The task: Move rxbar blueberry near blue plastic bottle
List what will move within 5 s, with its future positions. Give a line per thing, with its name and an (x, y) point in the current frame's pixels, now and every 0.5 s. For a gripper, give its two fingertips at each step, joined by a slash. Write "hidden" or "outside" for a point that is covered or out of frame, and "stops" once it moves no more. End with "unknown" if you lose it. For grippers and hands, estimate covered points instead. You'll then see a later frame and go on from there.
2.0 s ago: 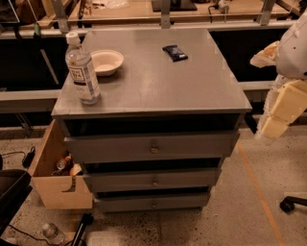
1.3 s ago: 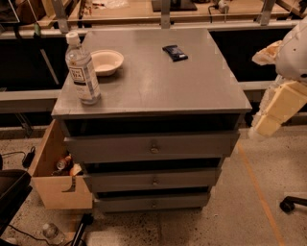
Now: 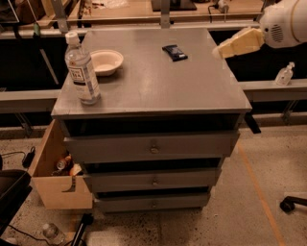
robot gripper: (217, 55)/(215, 51) (203, 51)/(202, 48) (193, 49)/(193, 46) (177, 45)/(177, 43) (172, 46)/(172, 43) (172, 48)/(172, 45) (167, 47)/(167, 45) (158, 51)/(158, 49) (156, 58)/(157, 55) (157, 62)/(158, 60) (158, 61)/(159, 58)

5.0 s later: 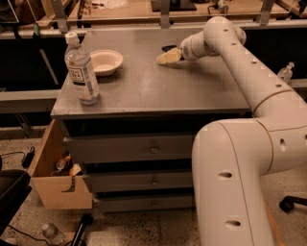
dark blue rxbar blueberry: (175, 53) (170, 55) (169, 55) (169, 55) (170, 39) (174, 19) (179, 10) (174, 22) (157, 45) (142, 64) (133, 76)
robot gripper: (158, 61)/(159, 58) (162, 58)/(162, 55) (163, 57)/(164, 54) (163, 57)/(164, 54) (165, 41)/(164, 38) (168, 23)/(165, 19) (173, 15)/(169, 10) (168, 29)/(166, 23) (154, 51)/(152, 45) (141, 68)/(140, 63) (132, 80)/(131, 74)

